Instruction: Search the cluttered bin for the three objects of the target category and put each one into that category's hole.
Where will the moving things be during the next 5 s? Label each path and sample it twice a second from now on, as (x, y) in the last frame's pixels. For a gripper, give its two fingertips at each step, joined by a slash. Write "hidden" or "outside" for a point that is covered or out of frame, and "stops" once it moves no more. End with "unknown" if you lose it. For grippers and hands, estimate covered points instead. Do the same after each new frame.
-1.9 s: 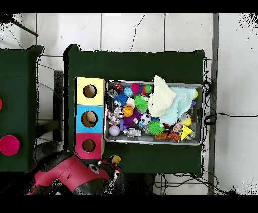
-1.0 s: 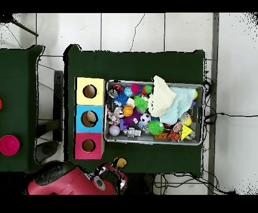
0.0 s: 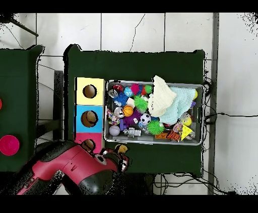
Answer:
small tan toy: (122, 149) (118, 146) (117, 147) (118, 156) (118, 167) (117, 171) (116, 172) (114, 173) (113, 176) (112, 176) (112, 172)
robot gripper: (117, 148)/(124, 153) (114, 145)/(120, 150) (113, 145)/(120, 151) (114, 155)/(120, 160) (114, 166)/(121, 171) (113, 169)/(119, 175) (111, 170)/(118, 176) (109, 172)/(116, 177) (108, 174)/(114, 180) (108, 175)/(114, 180) (107, 171)/(113, 176)

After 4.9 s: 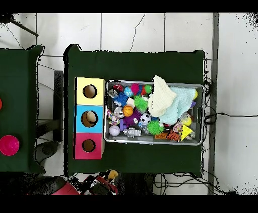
small tan toy: (112, 174) (108, 164) (103, 150) (102, 137) (105, 125) (105, 128) (106, 138) (108, 145) (109, 151) (108, 154) (111, 153)
robot gripper: (108, 173)/(114, 178) (104, 162)/(110, 168) (99, 150)/(105, 154) (98, 136)/(104, 141) (101, 125)/(108, 129) (101, 127)/(108, 131) (102, 138)/(109, 142) (103, 144)/(110, 149) (104, 150)/(111, 155) (104, 152)/(110, 158) (106, 152)/(113, 157)

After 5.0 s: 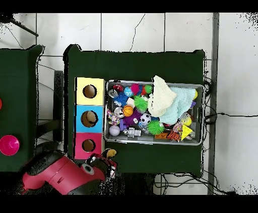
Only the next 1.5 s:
small tan toy: (111, 153) (116, 155) (110, 156) (105, 158)
robot gripper: (106, 152)/(113, 157) (111, 154)/(117, 159) (105, 155)/(111, 160) (100, 156)/(107, 162)

